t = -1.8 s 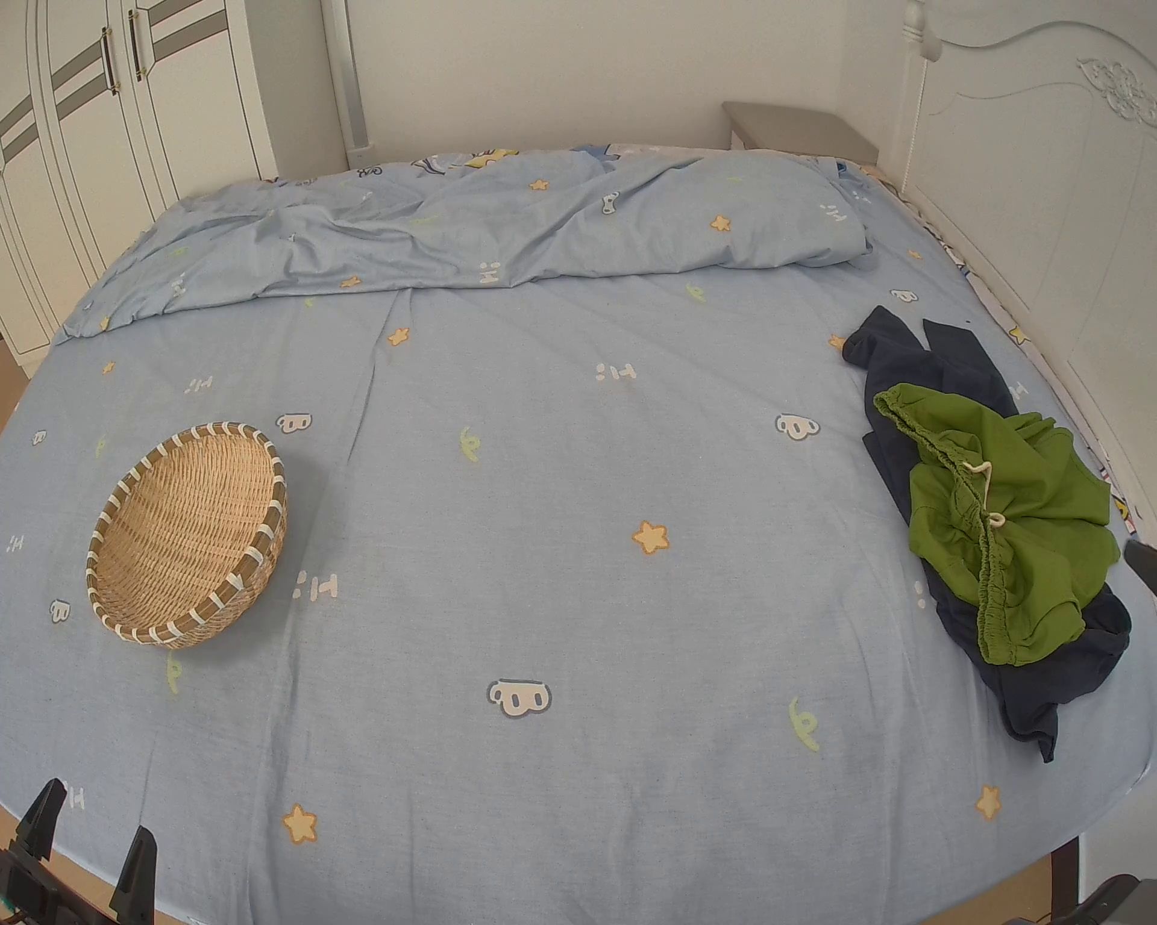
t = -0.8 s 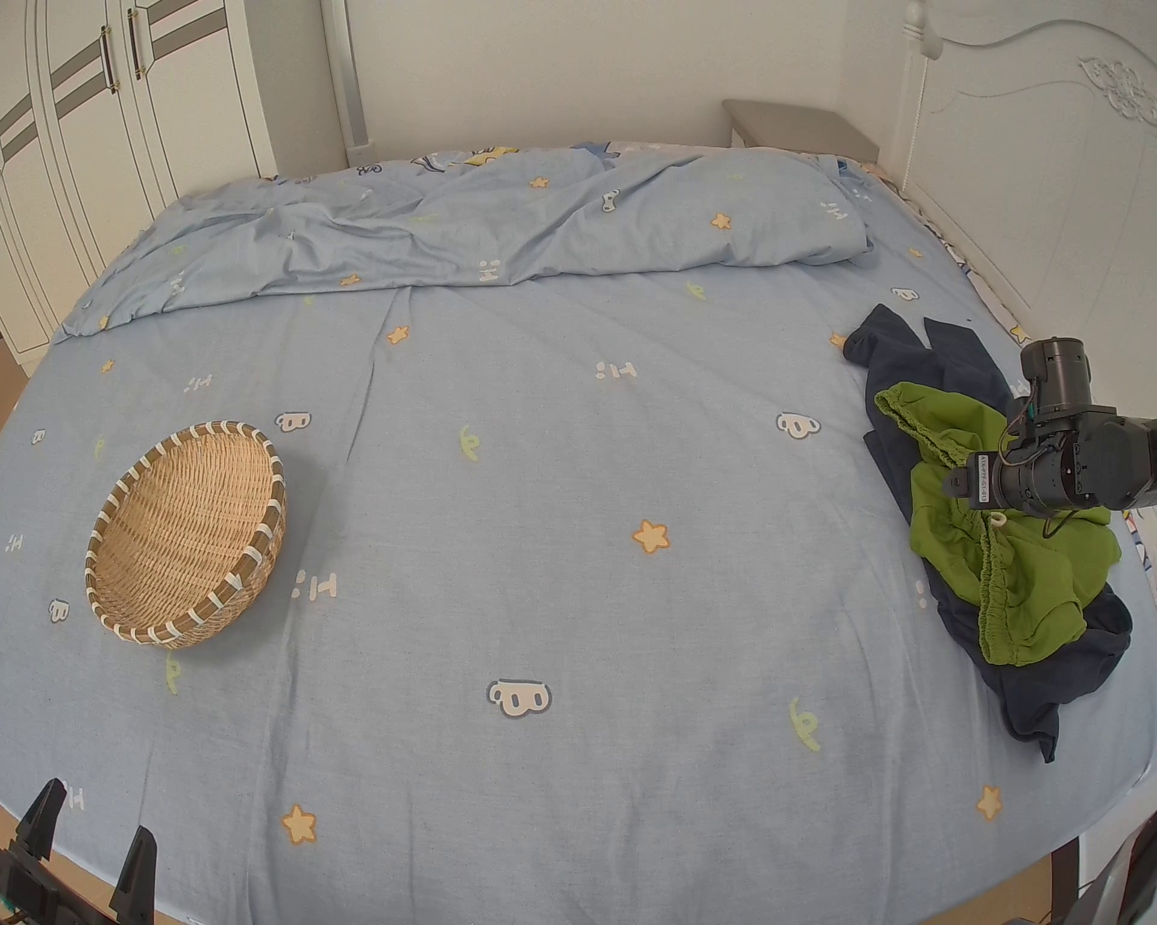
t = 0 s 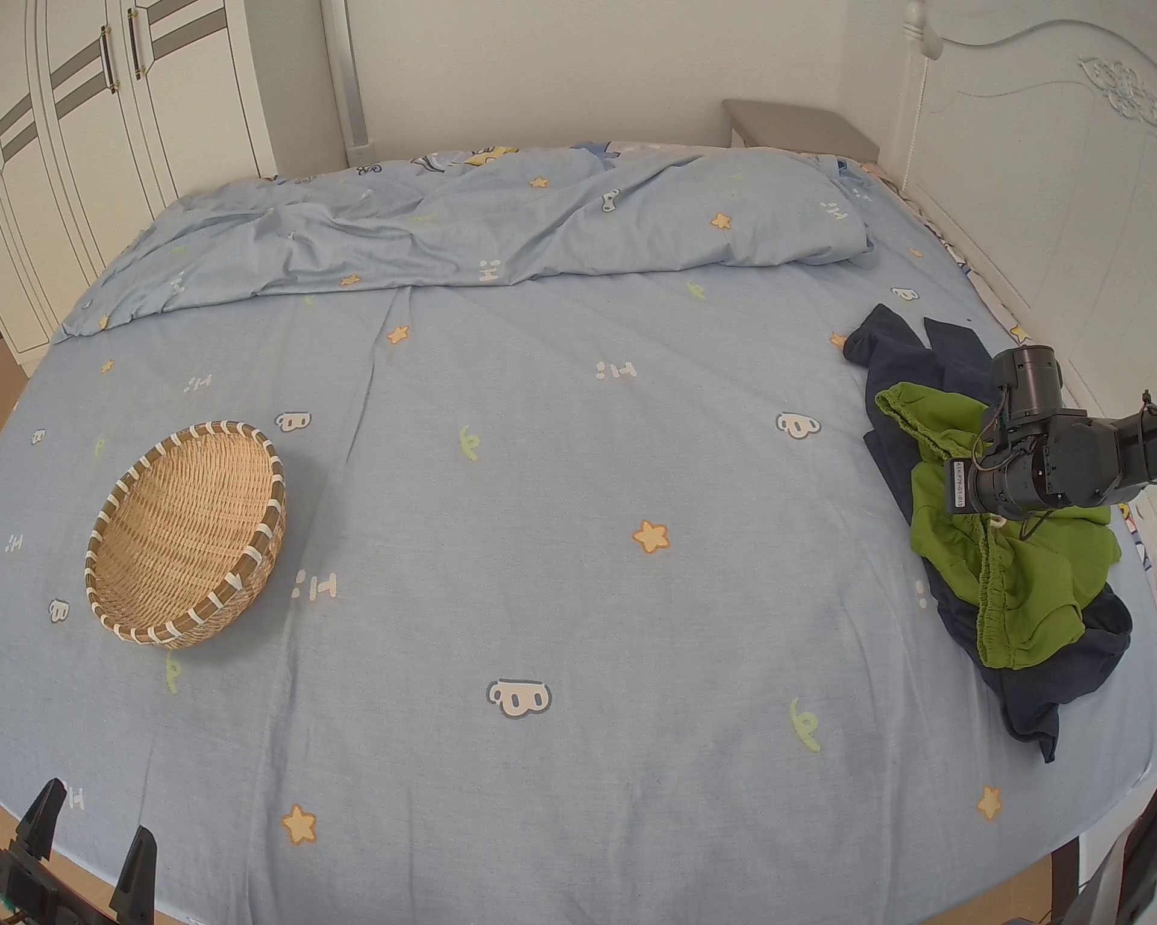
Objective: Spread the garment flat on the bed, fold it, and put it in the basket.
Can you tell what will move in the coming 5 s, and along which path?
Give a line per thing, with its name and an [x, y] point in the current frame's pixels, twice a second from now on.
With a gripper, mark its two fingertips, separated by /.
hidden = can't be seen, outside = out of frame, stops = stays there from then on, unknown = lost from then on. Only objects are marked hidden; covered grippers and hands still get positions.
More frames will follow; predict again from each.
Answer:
green drawstring shorts: [1005, 517] [1001, 505] [914, 507] [819, 545] [752, 598] [712, 630] stops
robot's left gripper: [56, 776]/[139, 825] [56, 776]/[139, 825] [56, 776]/[139, 825] [56, 776]/[139, 825] [56, 776]/[139, 825] [56, 775]/[140, 825] [16, 731]/[82, 799] [176, 677]/[211, 722] [412, 715]/[470, 738] [512, 781]/[571, 802] [520, 768]/[583, 785]
robot's right gripper: [953, 493]/[960, 493] [936, 454]/[944, 456] [814, 370]/[823, 377] [557, 454]/[571, 459] [484, 508]/[608, 535] [608, 419]/[717, 471] [799, 467]/[865, 522] [878, 492]/[924, 540] [899, 501]/[939, 541] [900, 522]/[939, 556] [899, 520]/[937, 552]

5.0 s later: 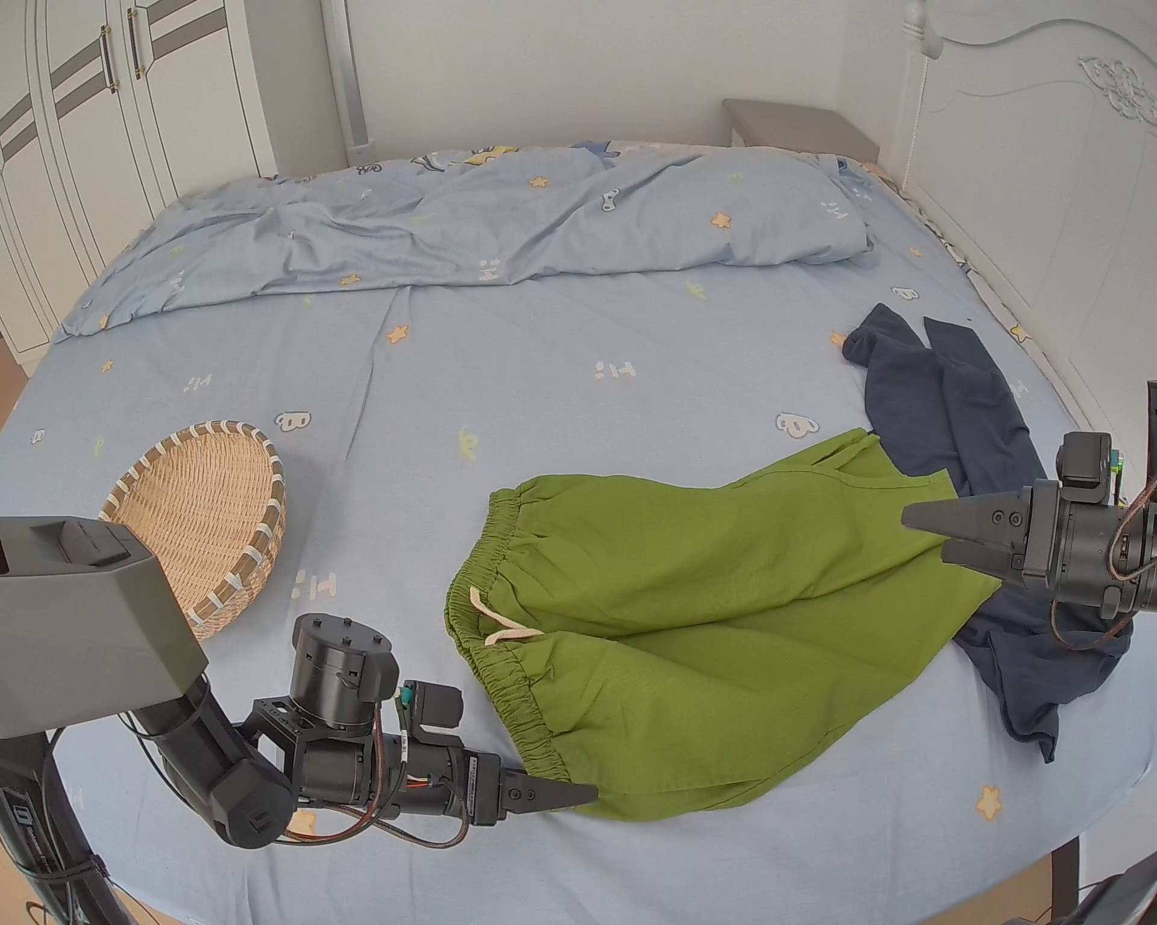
green drawstring shorts: [712, 630] [712, 630] [700, 634] [647, 648] [594, 661] [573, 667] [572, 666] [569, 665] [569, 665] [568, 669] [574, 700]
robot's left gripper: [520, 768]/[583, 785] [548, 755]/[594, 764] [529, 776]/[536, 776] [362, 762]/[366, 760] [300, 770]/[303, 768] [302, 771]/[306, 769] [297, 758]/[300, 755] [295, 759]/[298, 756] [296, 760]/[299, 758] [291, 759]/[294, 757] [285, 790]/[288, 787]
robot's right gripper: [899, 520]/[937, 552] [895, 528]/[934, 558] [896, 525]/[935, 557] [886, 569]/[927, 593] [884, 684]/[929, 690] [875, 741]/[910, 742] [854, 740]/[884, 744] [840, 743]/[866, 746] [836, 753]/[855, 755] [856, 752]/[858, 753] [880, 794]/[882, 794]

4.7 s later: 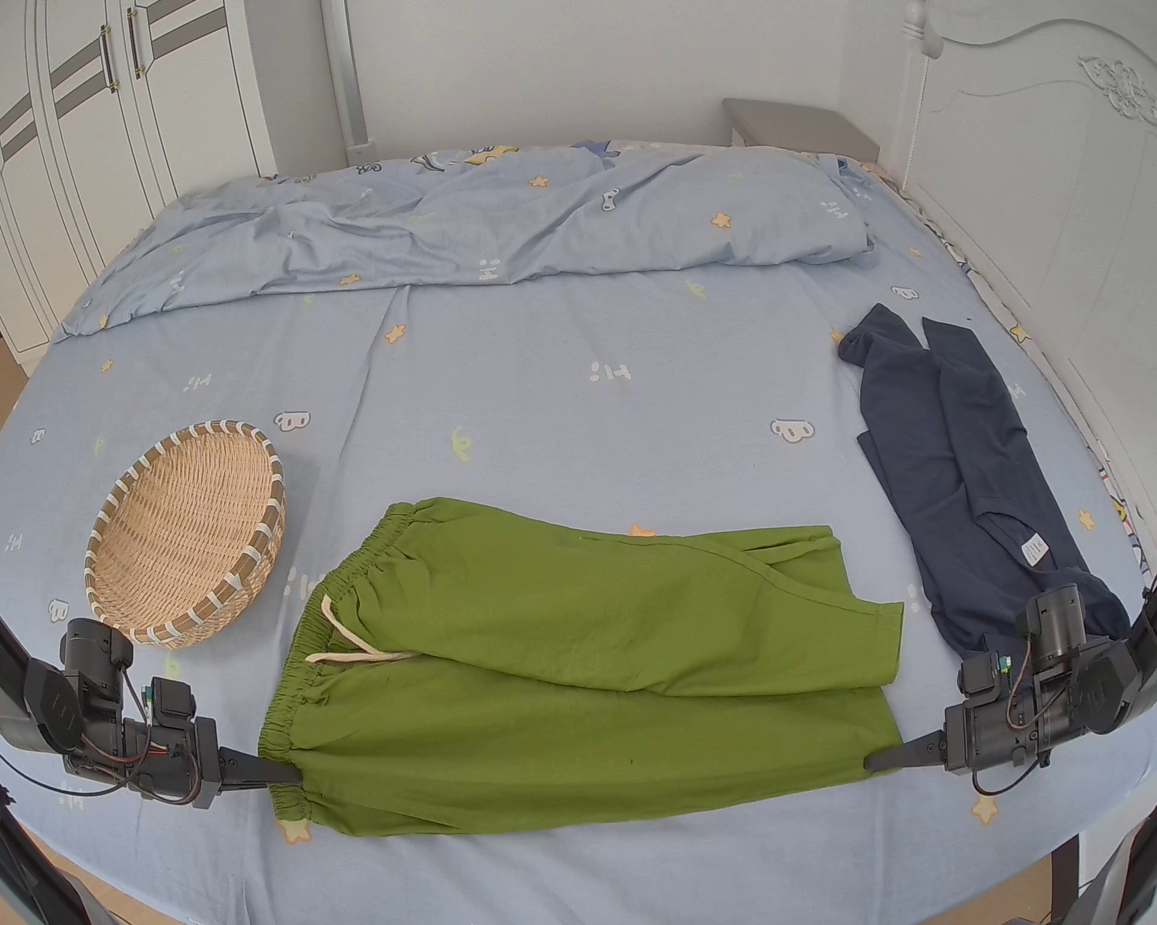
green drawstring shorts: [568, 672] [578, 719] [589, 730] stops
robot's left gripper: [289, 770]/[292, 767] [285, 803]/[288, 801] [298, 825]/[301, 823] [304, 841]/[308, 839] [286, 844]/[326, 829] [242, 756]/[281, 740] [268, 549]/[310, 524] [355, 519]/[401, 488] [381, 550]/[432, 525] [412, 558]/[430, 549] [402, 542]/[407, 539]
robot's right gripper: [863, 762]/[865, 763] [890, 813]/[892, 813] [898, 829]/[901, 829] [900, 830]/[902, 830] [887, 830]/[914, 832] [919, 772]/[946, 771] [958, 635]/[983, 630] [930, 630]/[963, 616] [920, 640]/[954, 625] [913, 637]/[948, 623] [905, 649]/[941, 641]

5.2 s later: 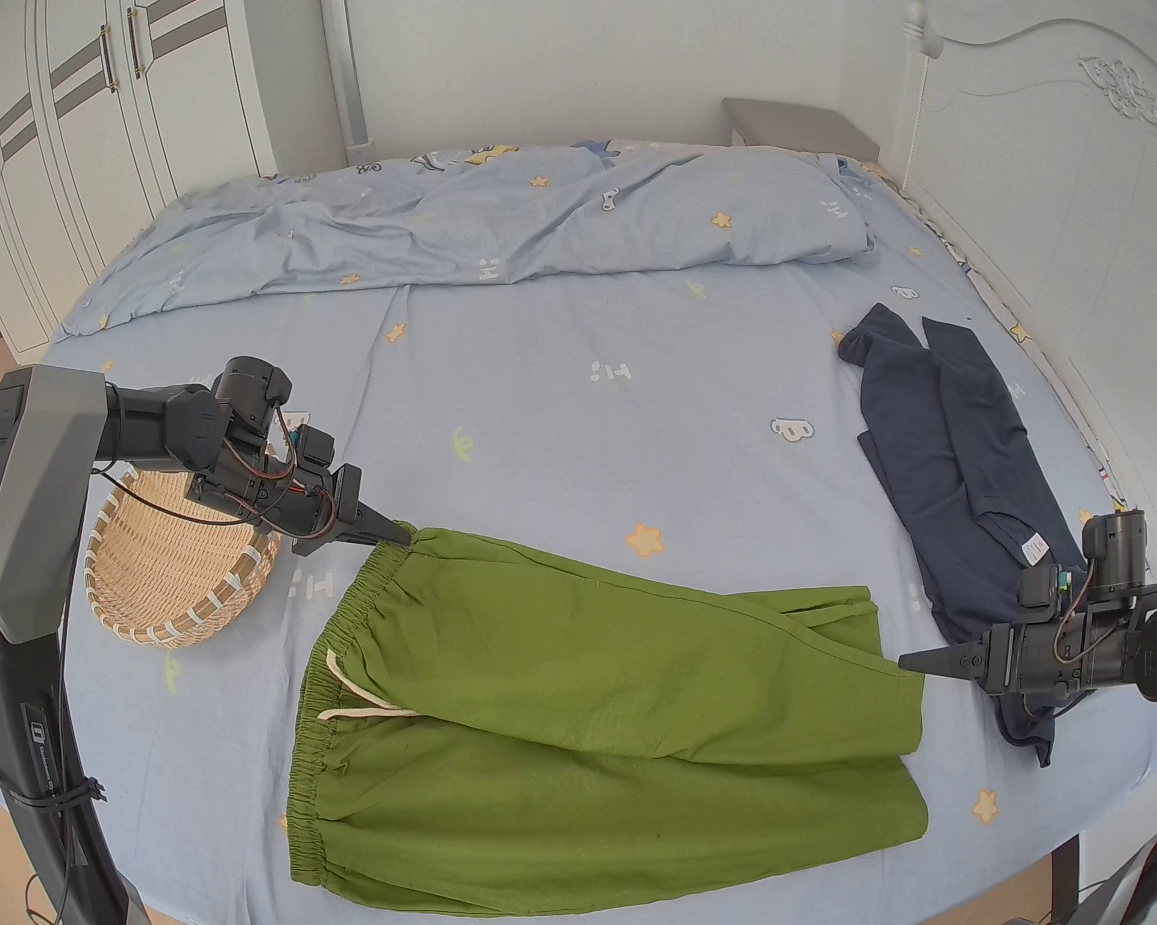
green drawstring shorts: [586, 730] [586, 730] [586, 730] [586, 727] [598, 706] [605, 674] [605, 648] [604, 636] [604, 633] [604, 652] [604, 652]
robot's left gripper: [396, 535]/[401, 532] [394, 532]/[399, 529] [393, 533]/[399, 530] [391, 531]/[396, 528] [381, 515]/[386, 512] [340, 477]/[345, 474] [320, 454]/[325, 451] [321, 448]/[325, 445] [319, 442]/[324, 440] [308, 454]/[350, 431] [312, 449]/[357, 420]
robot's right gripper: [897, 662]/[935, 658] [884, 684]/[924, 681] [873, 683]/[903, 680] [891, 674]/[894, 674] [899, 585]/[902, 586] [884, 420]/[888, 420] [841, 376]/[845, 377] [818, 356]/[822, 356] [807, 361]/[812, 362] [777, 367]/[832, 376] [800, 380]/[858, 394]

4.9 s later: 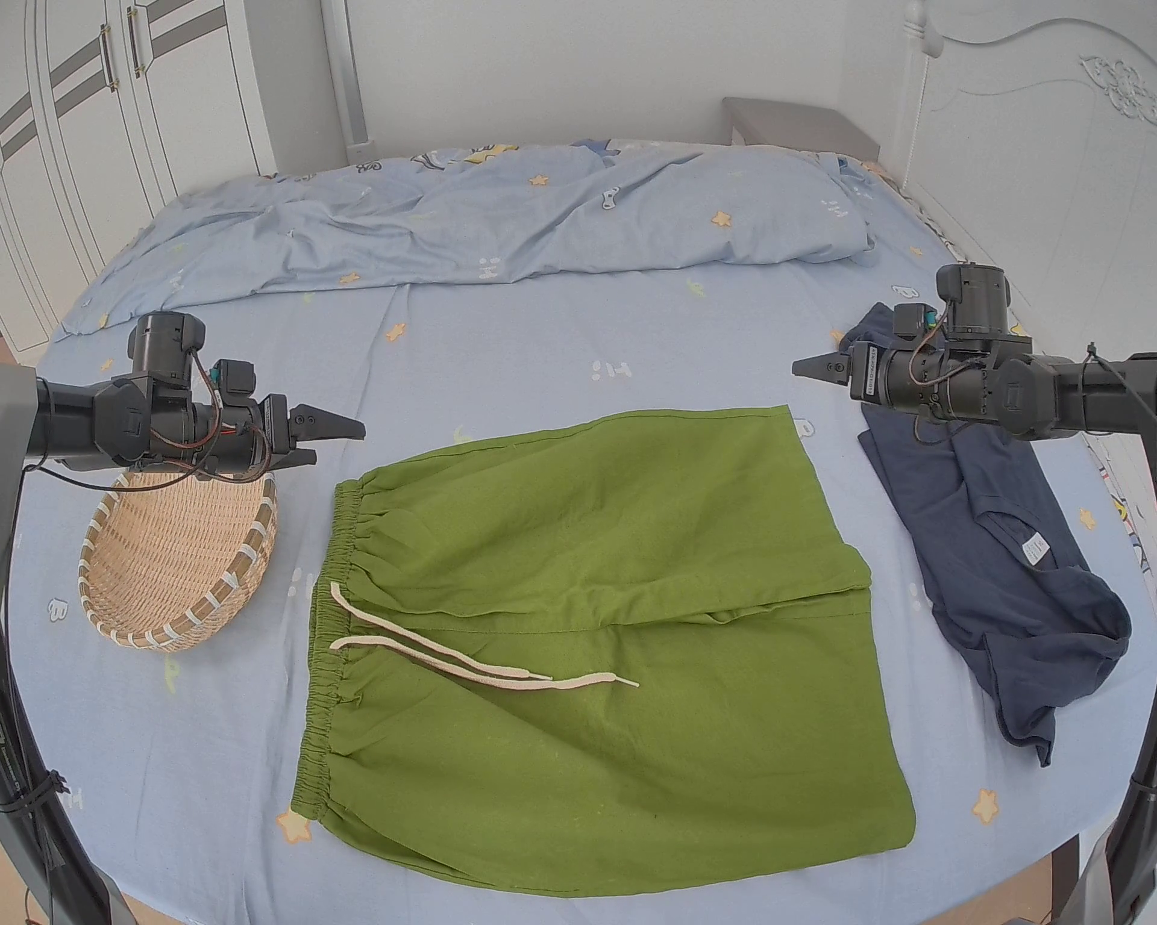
robot's left gripper: [311, 452]/[355, 426] [303, 519]/[348, 474] [274, 753]/[299, 714] [278, 805]/[307, 797] [297, 796]/[325, 779] [312, 795]/[335, 784] [307, 808]/[310, 806] [293, 803]/[296, 801] stops
robot's right gripper: [790, 373]/[848, 385] [848, 488]/[904, 507] [897, 642]/[946, 650] [915, 682]/[960, 681] [917, 687]/[961, 684] [917, 687]/[962, 684] [908, 754]/[954, 745] [882, 861]/[930, 843] [853, 864]/[893, 848] [836, 869]/[877, 855] [848, 865]/[858, 862]

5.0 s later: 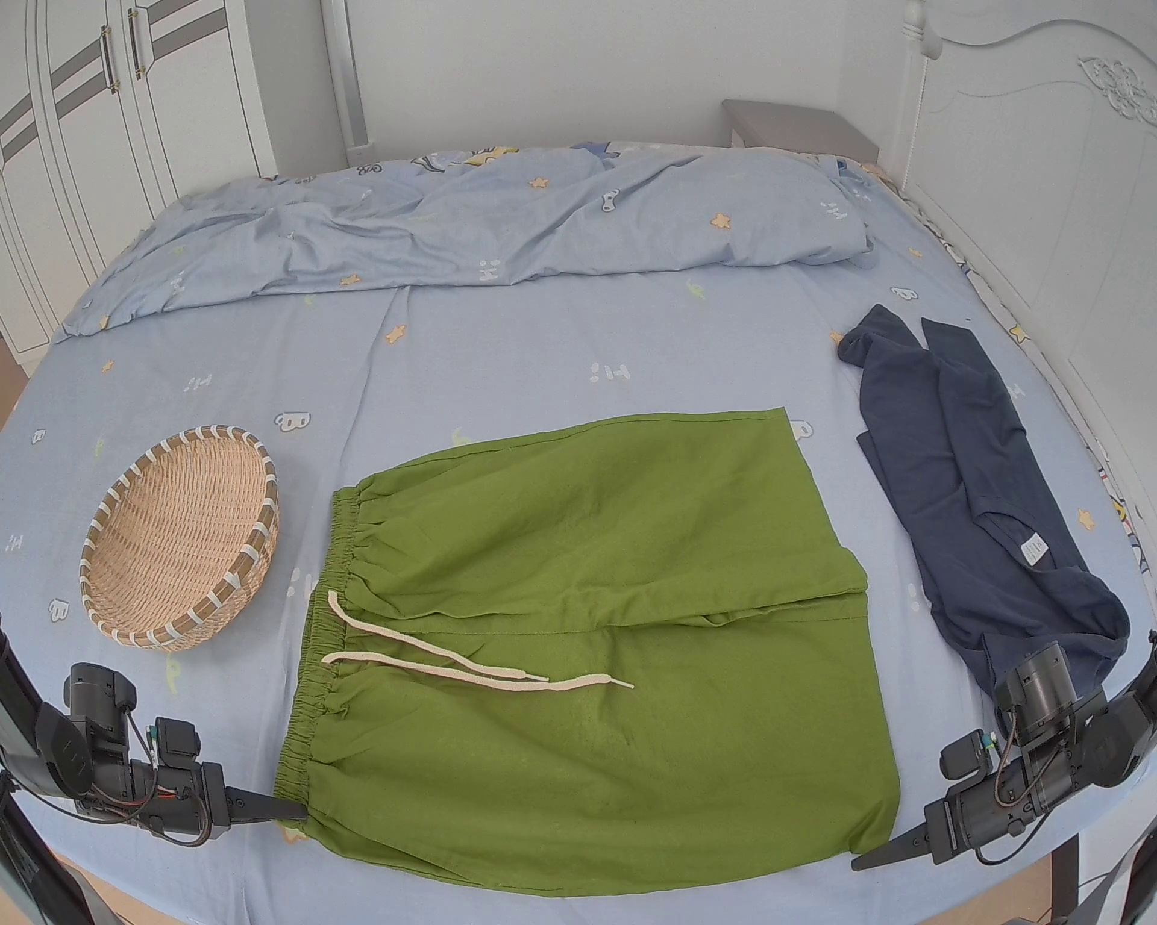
green drawstring shorts: [595, 654] [595, 658] [600, 674] [592, 652] [602, 590] [609, 542] [609, 522] [605, 514] [597, 516] [577, 533] [577, 533]
robot's left gripper: [295, 806]/[298, 804] [290, 808]/[293, 806] [292, 834]/[295, 832] [284, 797]/[287, 793] [268, 632]/[270, 626] [286, 516]/[289, 509] [302, 470]/[305, 464] [311, 452]/[314, 445] [316, 454]/[320, 448] [308, 484]/[341, 425] [326, 513]/[363, 457]
robot's right gripper: [848, 865]/[858, 862] [870, 878]/[872, 877] [887, 900]/[890, 899] [901, 839]/[903, 838] [926, 624]/[928, 624] [893, 448]/[896, 449] [855, 373]/[858, 374] [831, 367]/[834, 368] [820, 373]/[823, 374] [785, 392]/[833, 410] [798, 451]/[847, 470]

